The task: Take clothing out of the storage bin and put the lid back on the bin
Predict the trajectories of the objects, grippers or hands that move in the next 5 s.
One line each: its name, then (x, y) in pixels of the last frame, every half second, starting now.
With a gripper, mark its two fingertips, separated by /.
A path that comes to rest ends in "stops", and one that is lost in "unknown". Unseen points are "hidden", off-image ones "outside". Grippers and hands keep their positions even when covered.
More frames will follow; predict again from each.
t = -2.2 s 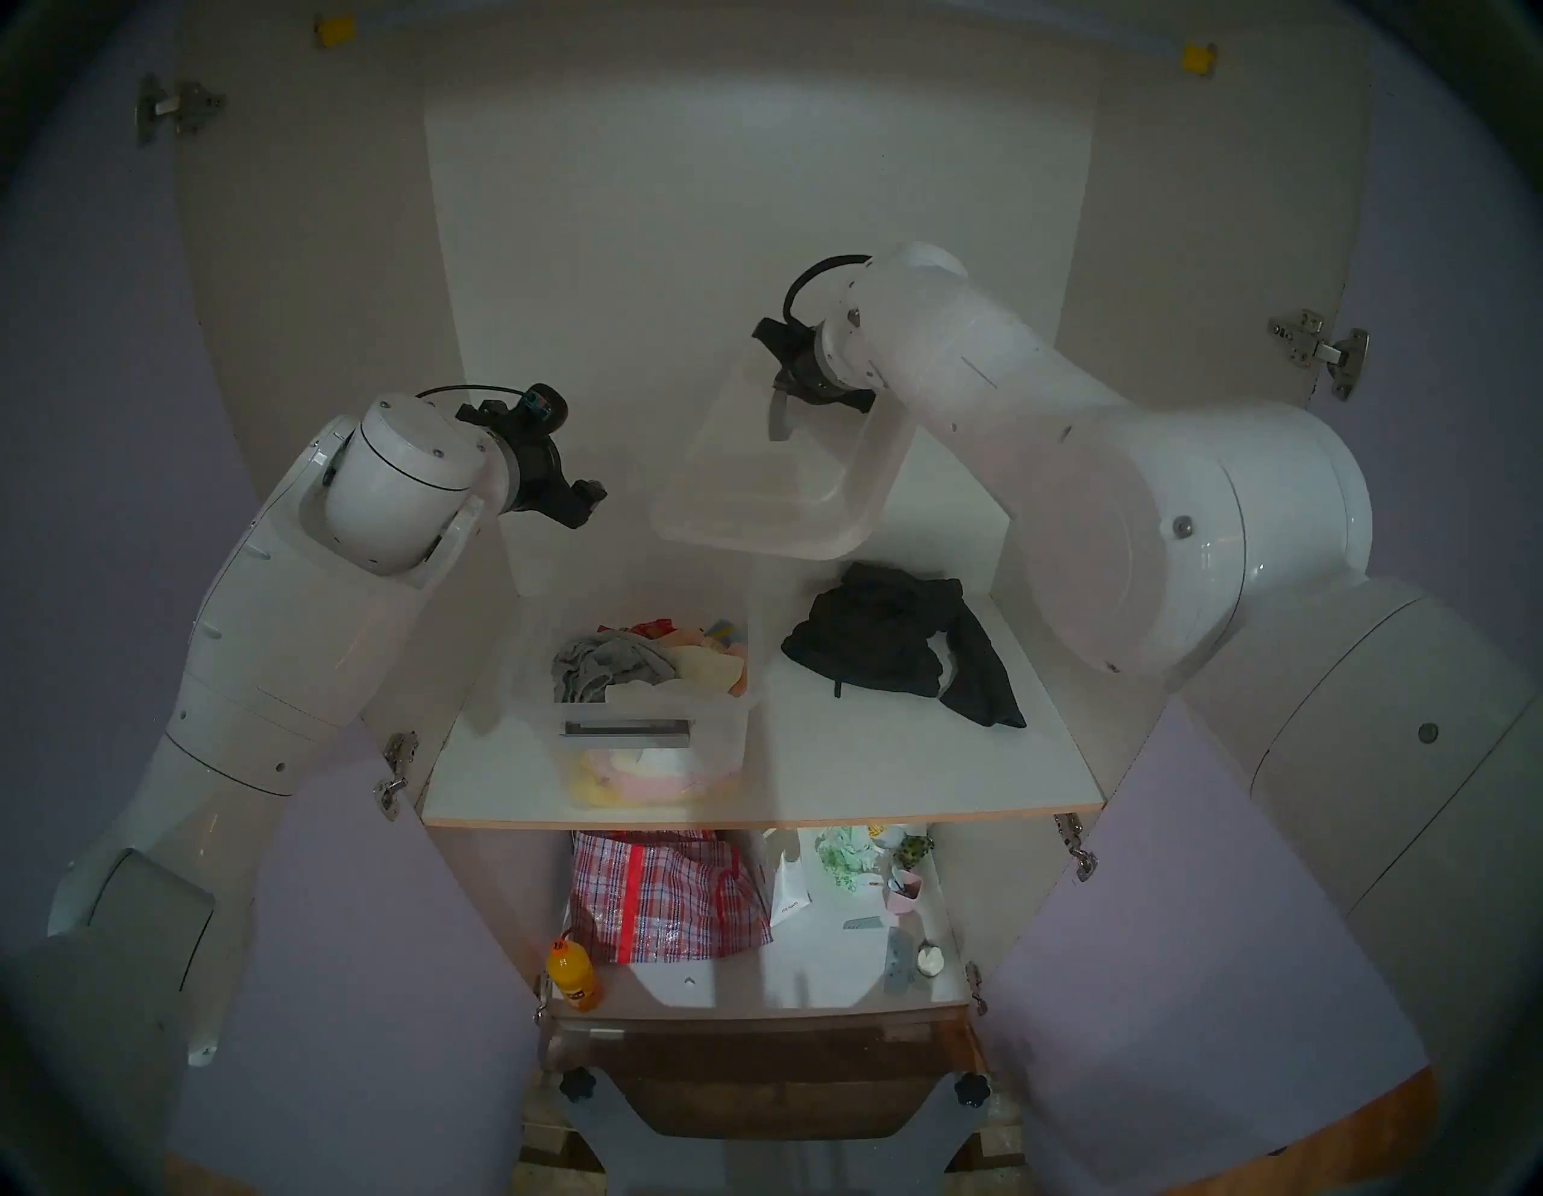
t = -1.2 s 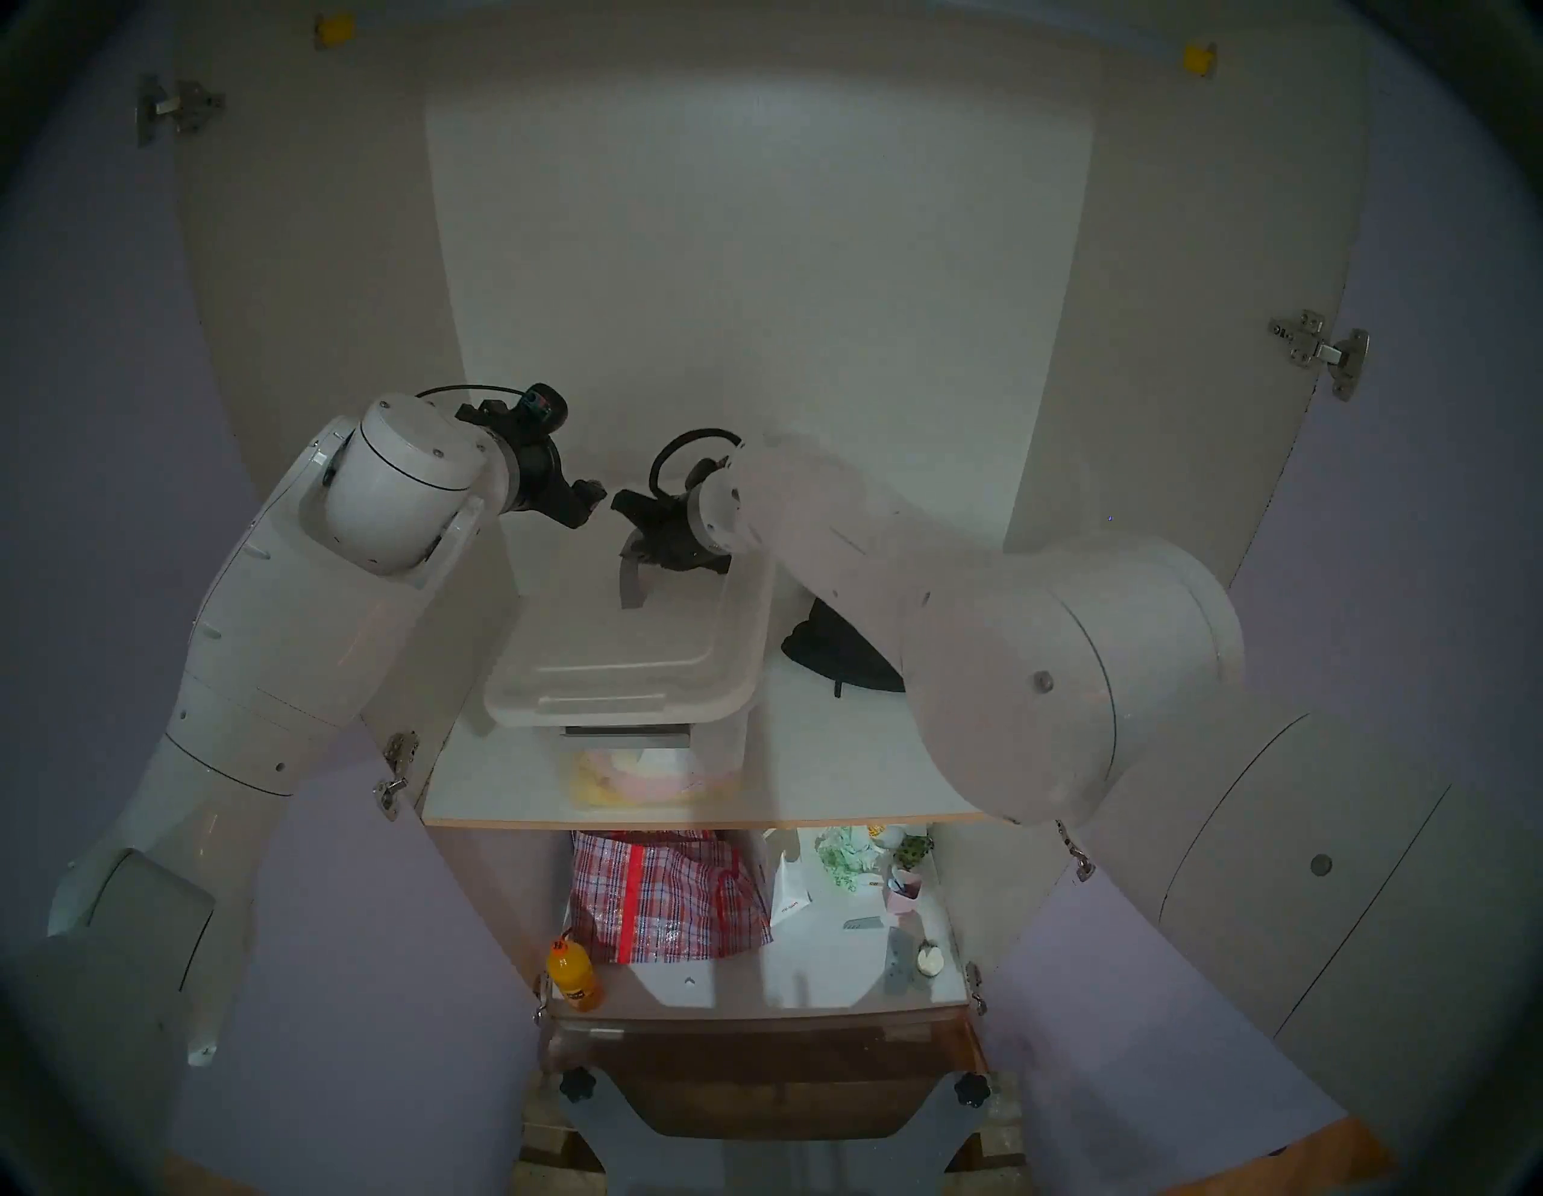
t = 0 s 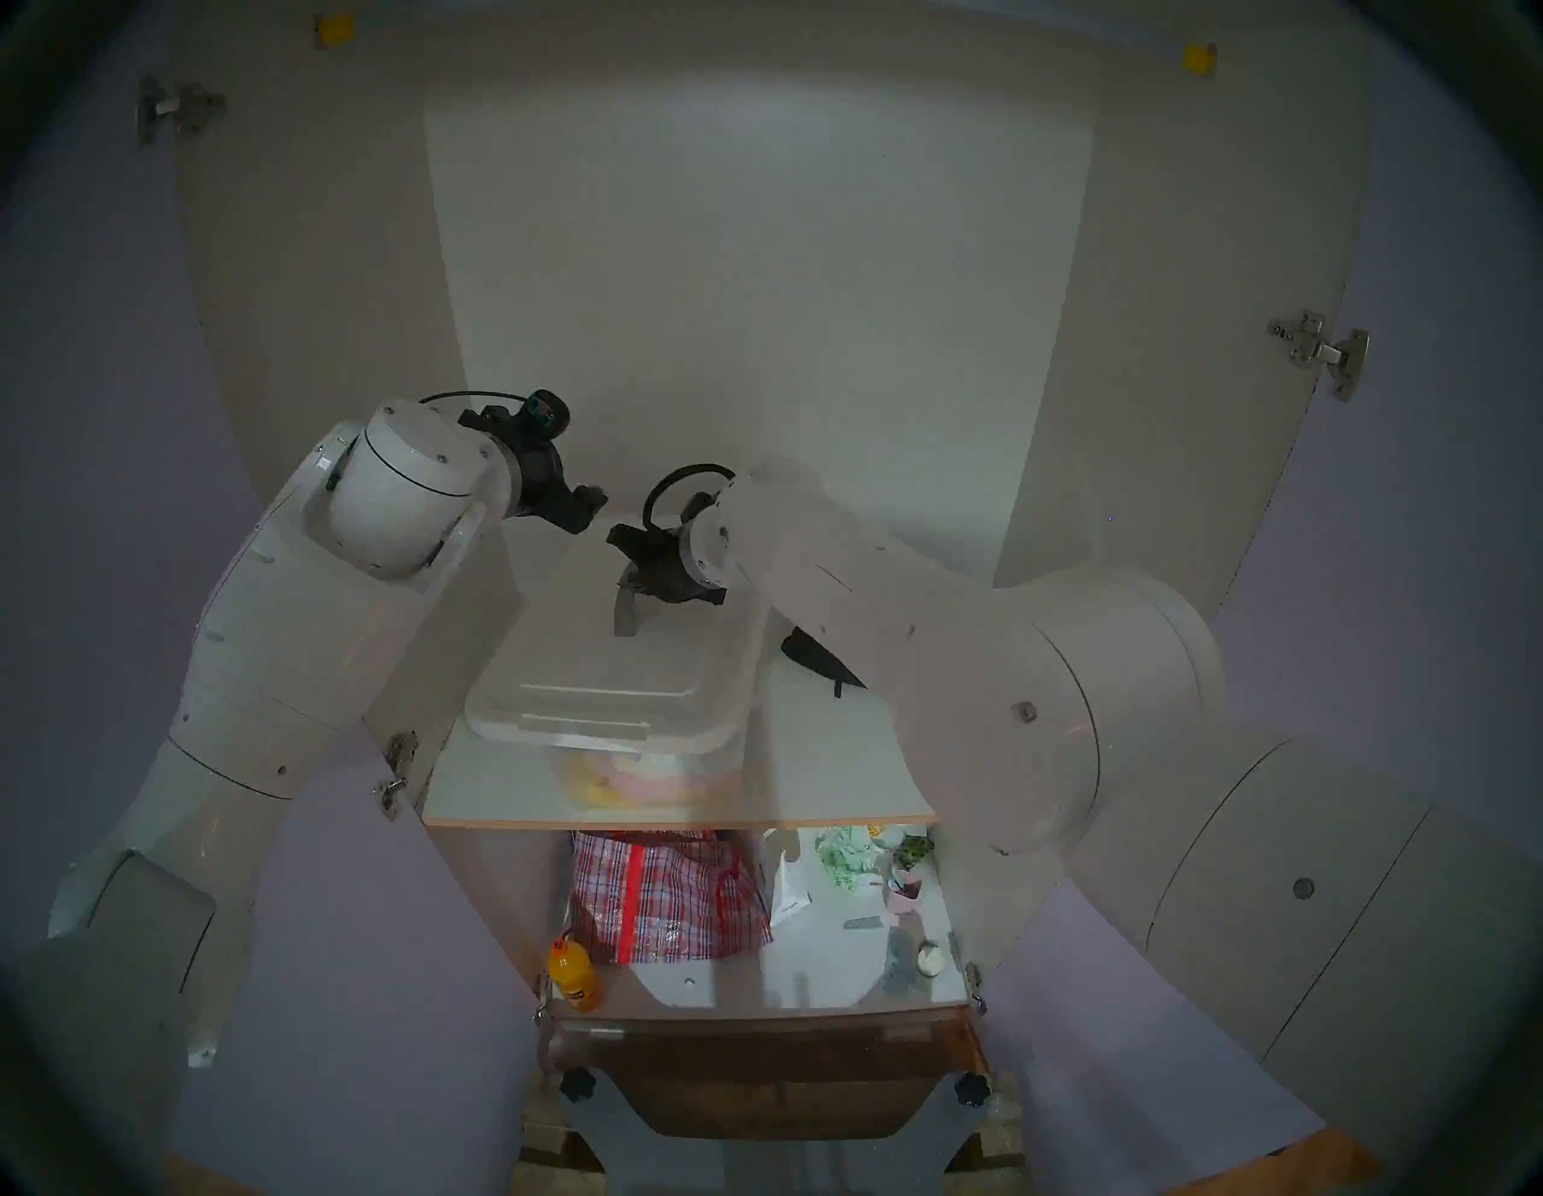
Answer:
robot's right gripper: (612, 597)/(610, 596) (672, 606)/(615, 583) (696, 552)/(639, 527) (774, 519)/(720, 496) (835, 501)/(779, 497) (842, 431)/(790, 460) (859, 443)/(807, 474) (888, 460)/(839, 494) (888, 495)/(843, 532) (914, 532)/(873, 571) (923, 602)/(887, 643)

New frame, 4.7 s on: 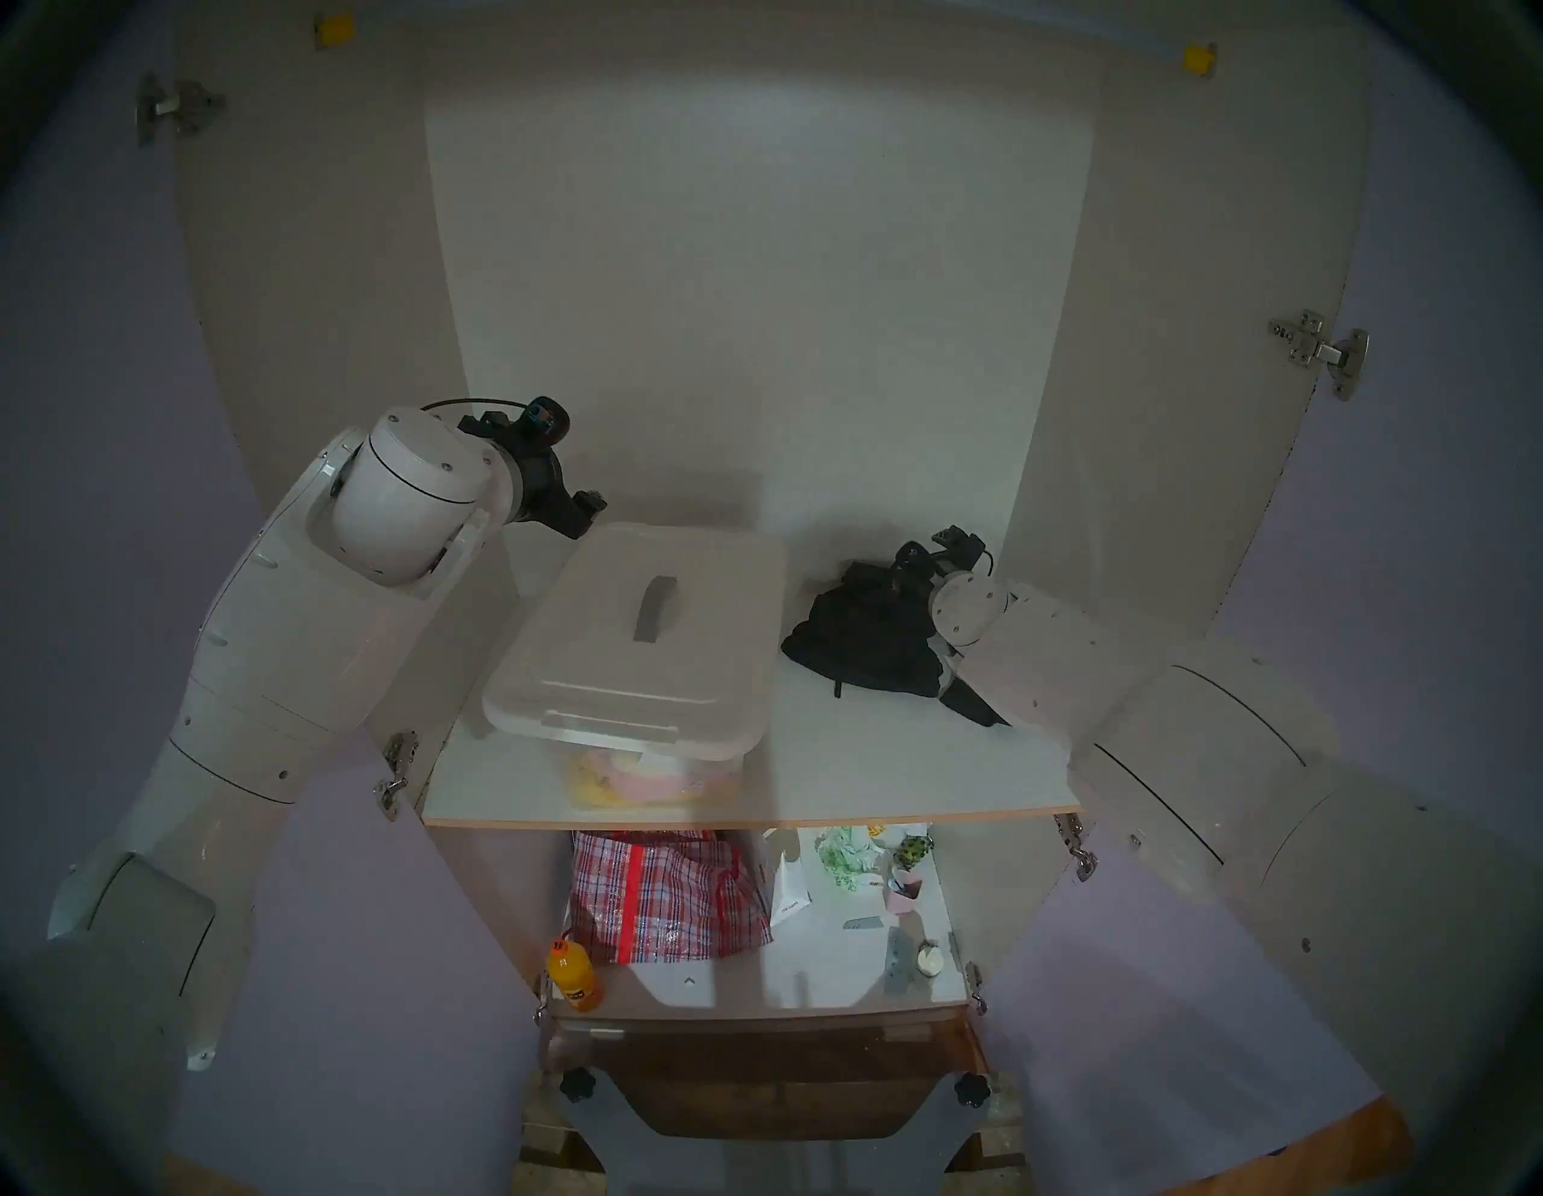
robot's left gripper: (526, 460)/(583, 509) (526, 460)/(582, 508) (526, 460)/(582, 508) (527, 465)/(584, 510) (574, 493)/(631, 530) (623, 517)/(682, 547) (616, 551)/(675, 575) (617, 564)/(676, 585) (638, 584)/(697, 602) (641, 599)/(701, 618) (631, 589)/(692, 609)
robot's right gripper: (921, 550)/(882, 590) (923, 620)/(888, 662) stops

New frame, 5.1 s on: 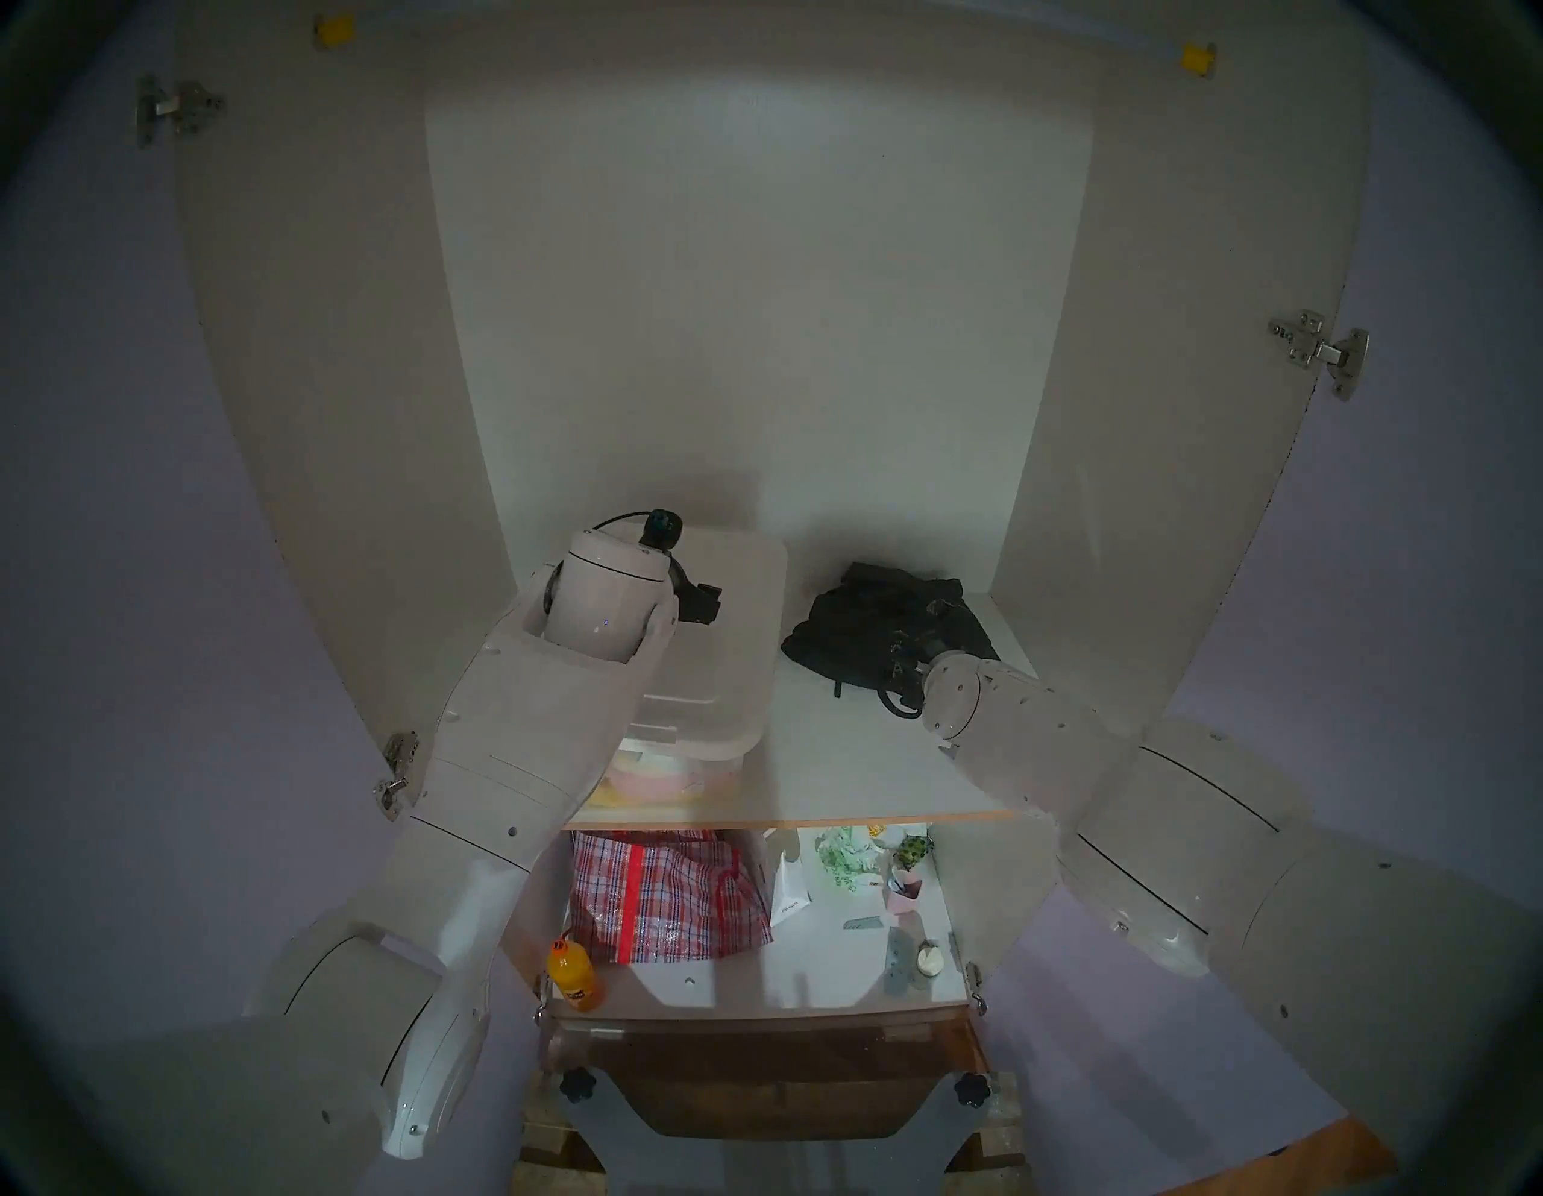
robot's left gripper: (626, 589)/(688, 610) (602, 588)/(664, 609) (589, 587)/(652, 608) (580, 586)/(645, 607) (579, 601)/(643, 618) (568, 596)/(635, 605) (566, 597)/(635, 598) (576, 609)/(643, 601) (584, 616)/(650, 603) (588, 617)/(653, 602) (599, 631)/(663, 617)

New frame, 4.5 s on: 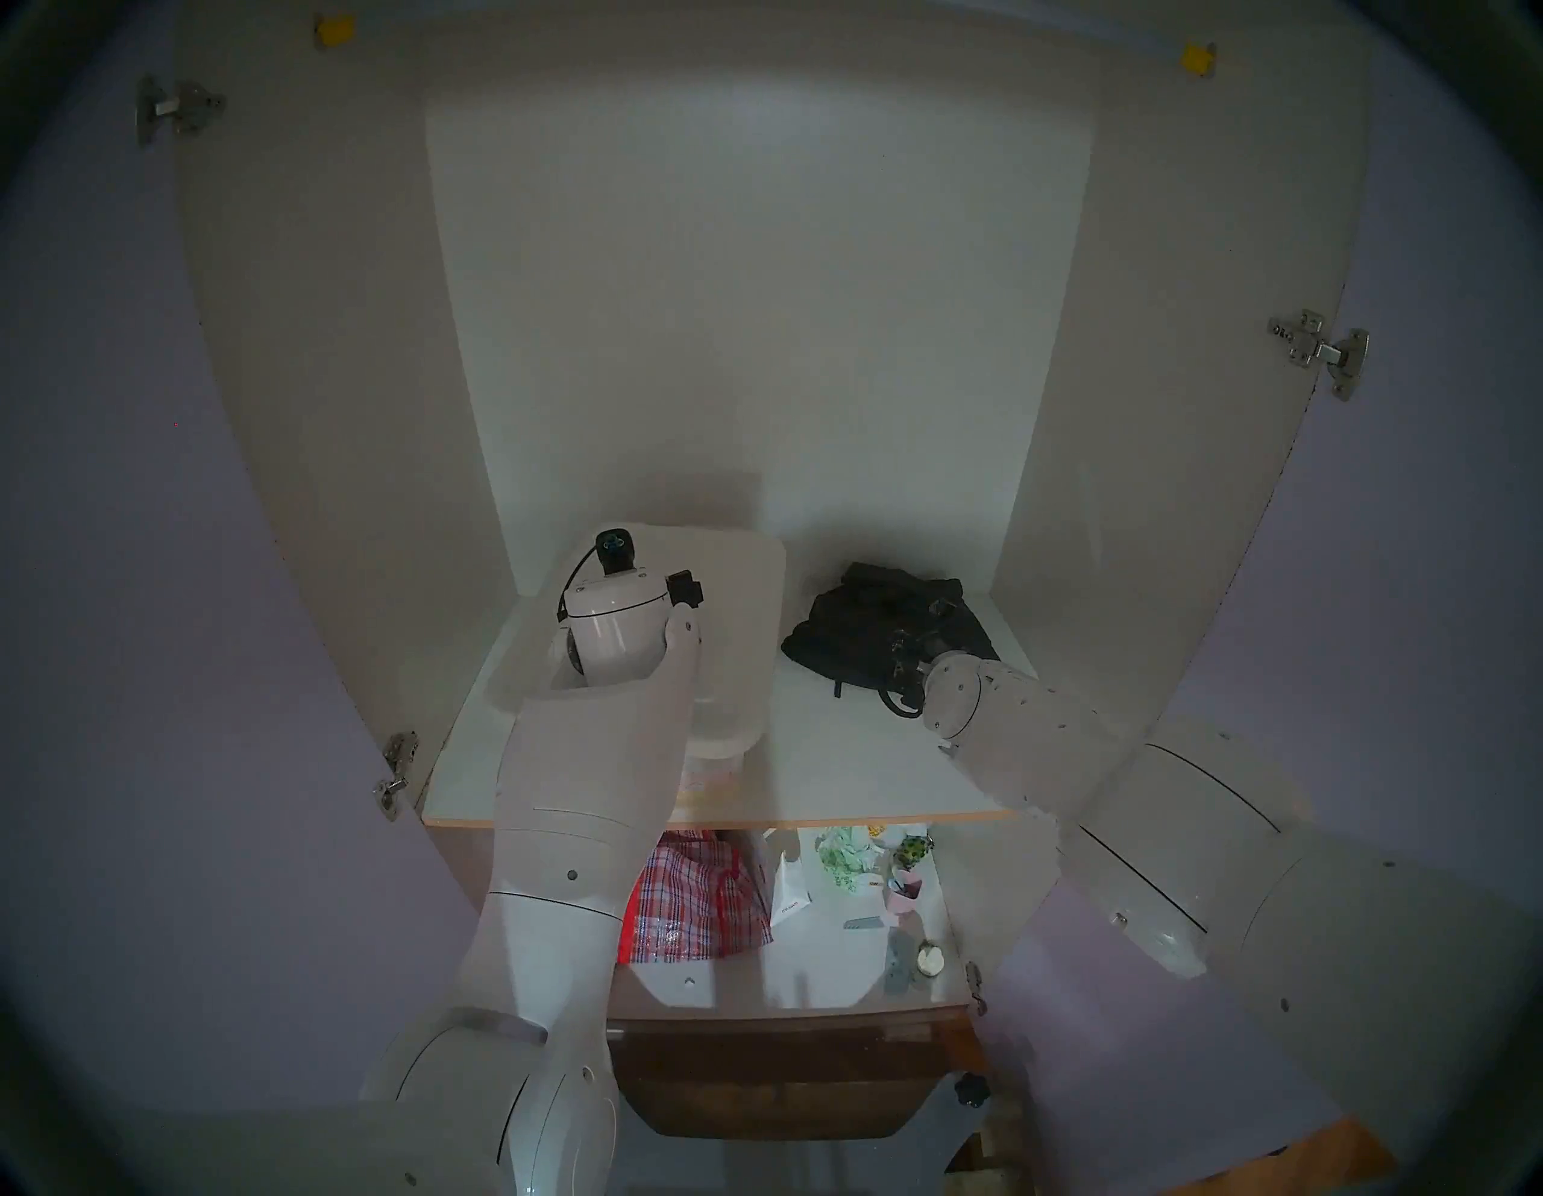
robot's left gripper: (588, 617)/(653, 602) (599, 631)/(663, 617) (615, 635)/(624, 634) (621, 635)/(629, 634) (614, 644)/(655, 637) (635, 636)/(700, 629) (644, 630)/(709, 622) (674, 619)/(680, 619) (636, 628)/(701, 618) (619, 633)/(683, 628) (612, 625)/(676, 621)

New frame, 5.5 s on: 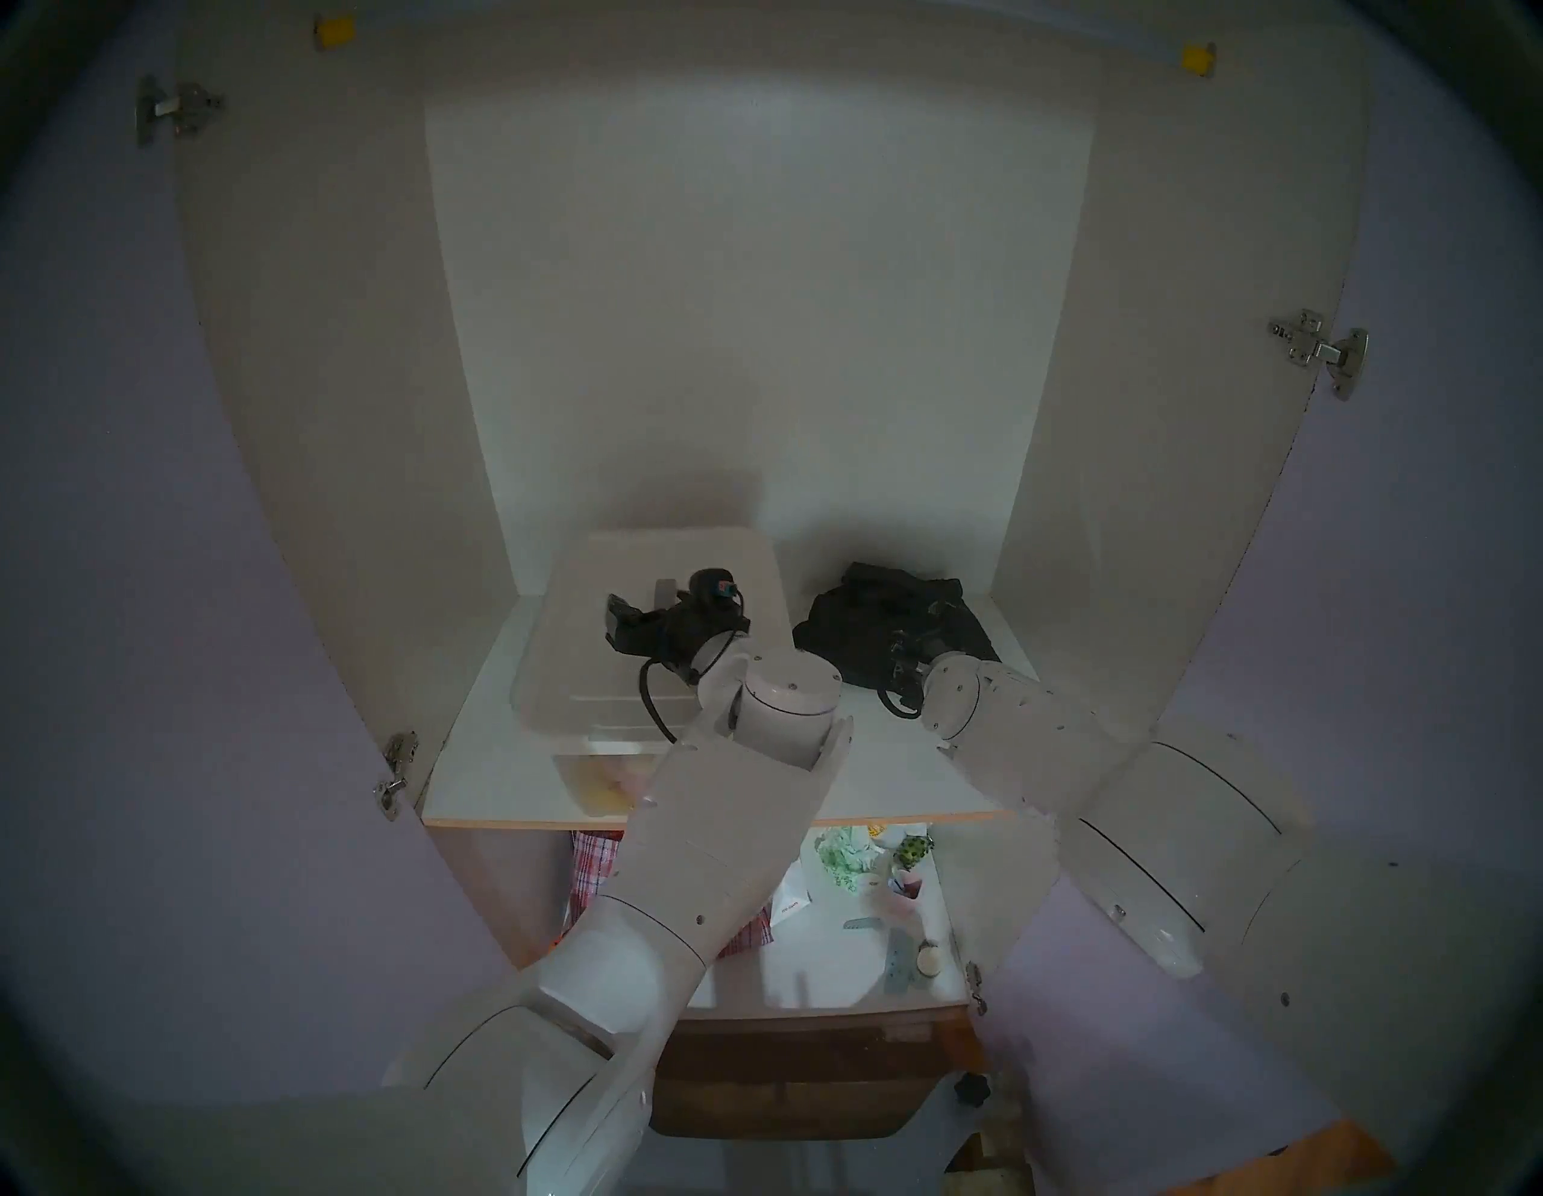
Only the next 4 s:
robot's left gripper: (603, 615)/(667, 610) (409, 257)/(504, 212) (385, 339)/(482, 303) (371, 373)/(469, 349) (351, 373)/(447, 358) (360, 368)/(457, 361) (372, 364)/(468, 364) (381, 361)/(478, 367) (392, 359)/(488, 370)

